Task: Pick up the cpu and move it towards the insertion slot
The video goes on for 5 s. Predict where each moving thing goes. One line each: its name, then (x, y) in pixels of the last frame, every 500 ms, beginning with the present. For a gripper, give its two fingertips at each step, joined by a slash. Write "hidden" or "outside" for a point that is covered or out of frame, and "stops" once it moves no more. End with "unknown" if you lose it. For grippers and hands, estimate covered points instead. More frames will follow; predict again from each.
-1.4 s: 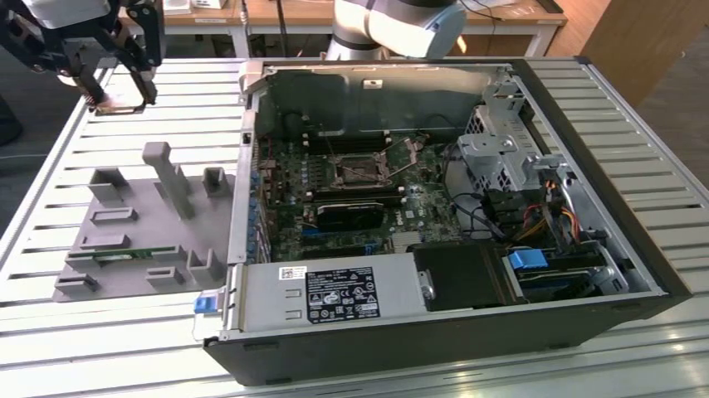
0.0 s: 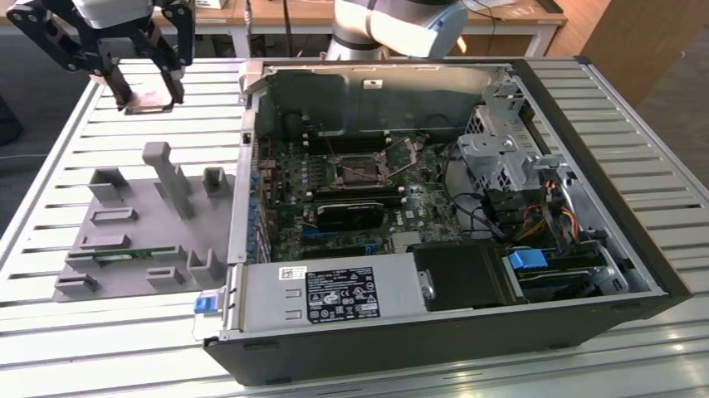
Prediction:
square silver CPU: (148, 101) (157, 100) (166, 100) (175, 100) (185, 99) (195, 98) (205, 96) (217, 96) (228, 95) (240, 95) (255, 95)
gripper: (177, 97)/(132, 100) (185, 97)/(140, 99) (194, 97)/(149, 99) (203, 96)/(158, 99) (213, 96)/(169, 99) (223, 96)/(179, 98) (233, 96)/(189, 98) (243, 95)/(200, 98) (254, 95)/(211, 98) (266, 95)/(223, 97) (280, 94)/(237, 97)

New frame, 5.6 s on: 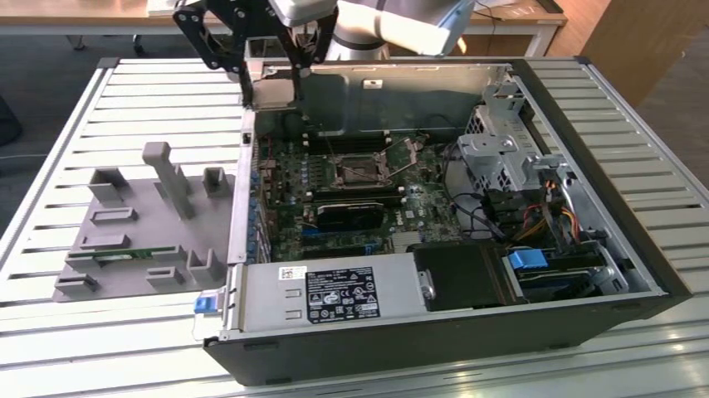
square silver CPU: (273, 94) (288, 94) (304, 94) (320, 93) (337, 92) (354, 92) (364, 91) (372, 90) (376, 89) stops
gripper: (297, 94)/(254, 97) (311, 94)/(270, 96) (327, 93)/(286, 96) (343, 93)/(302, 95) (359, 93)/(319, 95) (375, 92)/(335, 95) (390, 92)/(350, 94) (396, 91)/(357, 93) stops

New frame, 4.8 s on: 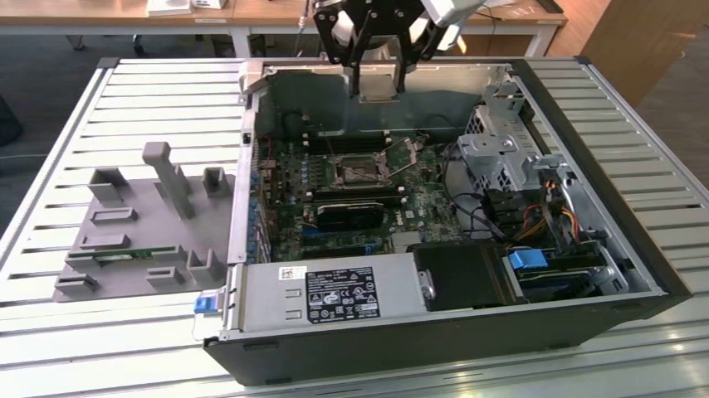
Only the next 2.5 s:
square silver CPU: (378, 87) (377, 86) (376, 83) (376, 77) (374, 73) (373, 70)
gripper: (397, 88)/(359, 90) (397, 88)/(360, 90) (396, 85)/(360, 86) (394, 80)/(360, 81) (392, 74)/(358, 75) (390, 69)/(357, 70)

